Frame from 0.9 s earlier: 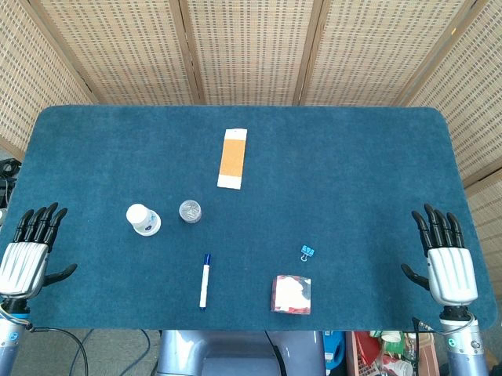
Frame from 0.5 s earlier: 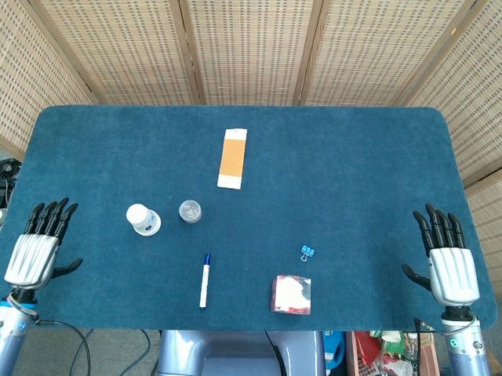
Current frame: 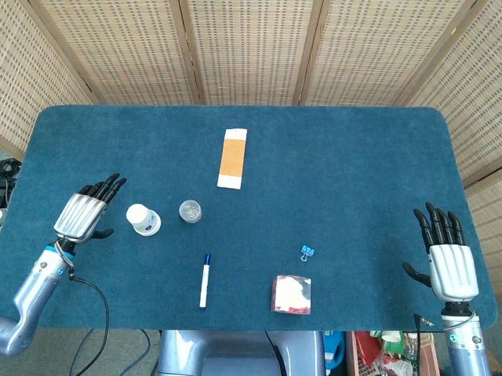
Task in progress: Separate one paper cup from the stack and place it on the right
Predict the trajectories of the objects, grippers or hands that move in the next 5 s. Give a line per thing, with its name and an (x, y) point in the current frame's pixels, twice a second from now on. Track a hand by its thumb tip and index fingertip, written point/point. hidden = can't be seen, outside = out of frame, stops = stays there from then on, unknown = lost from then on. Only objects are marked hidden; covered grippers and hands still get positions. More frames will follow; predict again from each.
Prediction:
white paper cup with blue flower: (144, 219) (144, 219) (142, 218) (146, 206) (181, 192) (235, 196) (253, 202) (255, 205) stops
white paper cup with green print: (145, 221) (145, 221) (145, 220) (150, 207) (186, 193) (240, 197) (257, 203) (259, 207) stops
left robot hand: (113, 230)/(125, 179) (129, 228)/(142, 195) (132, 227)/(141, 198) (138, 217)/(140, 190) (174, 203)/(169, 178) (226, 206)/(222, 180) (244, 211)/(240, 185) (247, 215)/(243, 188) (248, 217)/(244, 190) stops
right robot hand: (404, 263)/(415, 209) (406, 262)/(418, 208) (406, 262)/(418, 208) (402, 261)/(410, 208) (387, 251)/(385, 202) (349, 234)/(336, 202) (305, 224)/(288, 203) (281, 219)/(264, 201) (274, 218)/(257, 199) (273, 219)/(256, 203) (272, 219)/(256, 204)

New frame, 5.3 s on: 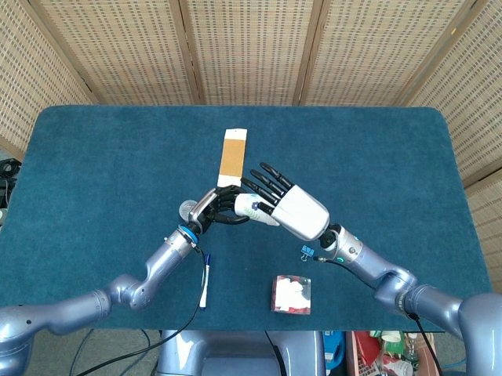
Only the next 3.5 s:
white paper cup with blue flower: (256, 208) (236, 198) (181, 180) (121, 194) (99, 209) (101, 214) stops
white paper cup with green print: (261, 209) (273, 209) (304, 209) (322, 213) (324, 214) (320, 211) (317, 208) (317, 208)
left robot hand: (249, 219)/(245, 192) (230, 207)/(226, 182) (175, 191)/(171, 166) (115, 203)/(114, 178) (91, 219)/(94, 186) (91, 224)/(89, 178) (90, 231)/(79, 174) (78, 257)/(61, 201)
right robot hand: (273, 219)/(257, 204) (287, 221)/(272, 204) (316, 221)/(302, 204) (318, 220)/(295, 207) (306, 221)/(283, 206) (304, 222)/(281, 198) (327, 229)/(307, 193) (387, 263)/(394, 212)

